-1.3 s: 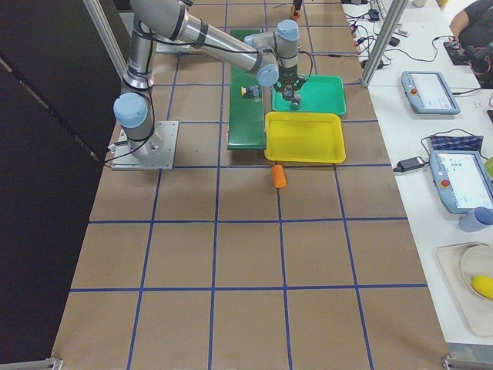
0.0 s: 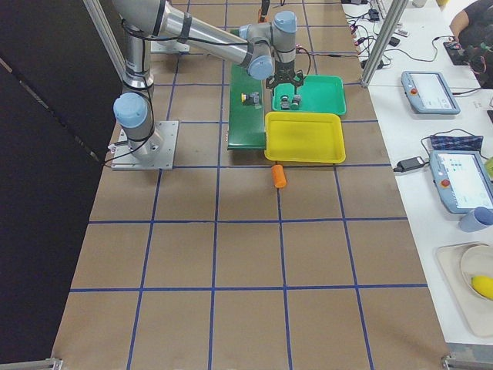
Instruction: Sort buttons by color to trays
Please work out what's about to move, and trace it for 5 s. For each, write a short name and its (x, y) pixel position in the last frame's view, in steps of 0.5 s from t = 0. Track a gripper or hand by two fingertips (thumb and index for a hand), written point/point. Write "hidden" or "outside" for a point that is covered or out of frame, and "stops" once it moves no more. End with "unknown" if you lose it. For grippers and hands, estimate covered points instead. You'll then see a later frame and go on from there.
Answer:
yellow push button: (250, 98) (250, 101) (250, 104) (250, 107) (251, 110) (251, 113) (253, 115) (274, 112) (289, 113) (292, 121) (296, 128)
yellow push button: hidden hidden hidden hidden (250, 76) (250, 79) (250, 82) (251, 86) (251, 89) (251, 91) (251, 93)
orange cylinder with white print: (262, 16) hidden hidden hidden hidden hidden hidden hidden (246, 49) hidden hidden
robot's left gripper: (260, 16)/(259, 24) (251, 27)/(250, 36) (249, 30)/(248, 38) (252, 24)/(251, 33) outside/(263, 8) outside stops
robot's right gripper: (274, 95)/(294, 94) (277, 101)/(297, 102) (278, 100)/(297, 107) (273, 100)/(285, 111) (259, 101)/(266, 115) (254, 104)/(258, 118) (256, 111)/(257, 116) (272, 106)/(274, 111) (295, 113)/(297, 118) (296, 112)/(300, 126) (272, 106)/(278, 120)

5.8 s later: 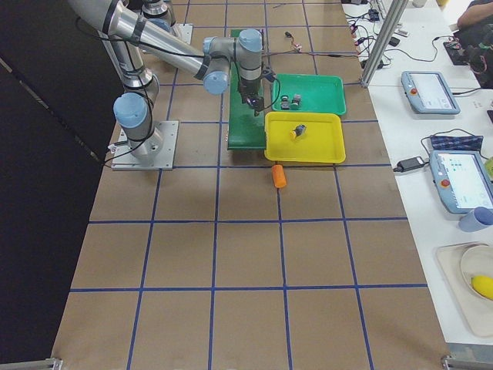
yellow push button: (251, 99) (251, 101) (251, 103) (251, 106) (251, 110) (252, 112) (253, 113) (257, 116) (270, 121) (283, 125) (280, 126)
robot's right gripper: (245, 104)/(256, 116) (243, 100)/(257, 110) (240, 96)/(259, 102) (241, 101)/(260, 104) (241, 107)/(261, 107) (245, 115)/(259, 115) (247, 116)/(256, 116) (253, 115)/(262, 114) (279, 119)/(288, 118) (283, 120)/(295, 120) (277, 97)/(297, 98)

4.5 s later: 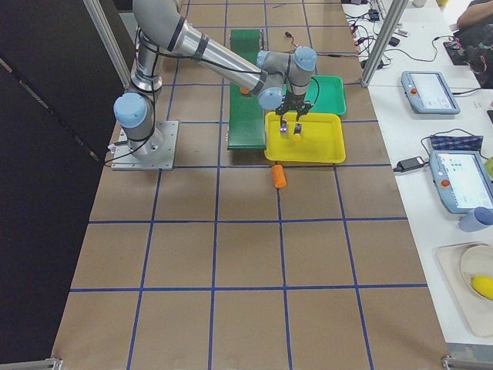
orange cylinder with white print: (245, 84) (245, 86) (246, 89) (246, 91) (246, 94) (246, 96) (246, 99) (246, 102) (246, 105) (246, 108) (246, 111)
robot's right gripper: (282, 120)/(295, 120) (276, 94)/(297, 95) (261, 59)/(283, 61) (251, 47)/(275, 49) (249, 40)/(273, 45) (253, 35)/(272, 46) (261, 33)/(272, 46) (265, 32)/(266, 46) (266, 32)/(265, 47) (263, 39)/(263, 53) (265, 44)/(265, 59)

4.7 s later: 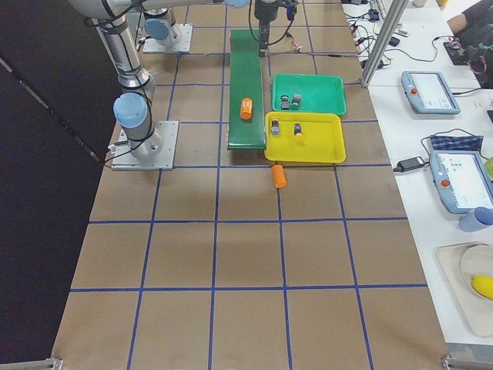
orange cylinder with white print: (246, 109) (246, 112) (246, 115) (246, 118) (246, 120) (246, 123) (246, 126) (246, 130) (246, 134) (246, 137) (246, 142)
human hand: outside outside outside (421, 17)/(416, 22) (423, 17)/(418, 23) (425, 17)/(420, 23) (427, 15)/(424, 21) stops

